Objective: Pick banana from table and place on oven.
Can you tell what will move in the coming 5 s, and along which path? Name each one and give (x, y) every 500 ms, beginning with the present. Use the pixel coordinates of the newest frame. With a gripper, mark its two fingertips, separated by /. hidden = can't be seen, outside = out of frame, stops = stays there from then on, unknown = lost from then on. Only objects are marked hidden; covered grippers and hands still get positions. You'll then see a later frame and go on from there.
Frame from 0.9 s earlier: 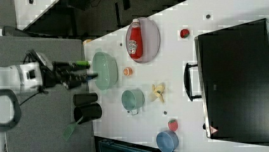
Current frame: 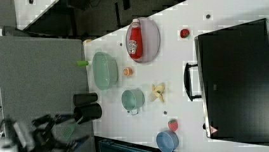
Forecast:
peeled plush banana: (158, 92) (158, 92) (158, 92) (158, 91) (158, 89) (157, 88) (145, 82) (129, 79) (109, 79) (106, 80) (167, 80)
black robot gripper: (76, 115)/(89, 136) (101, 101)/(113, 118) (126, 87)/(137, 100) (142, 81)/(152, 91) (147, 85)/(156, 93) (152, 89)/(159, 95) (141, 85)/(148, 90) (125, 83)/(133, 88) (105, 84)/(114, 90) (101, 85)/(111, 92) (162, 86)/(172, 93)

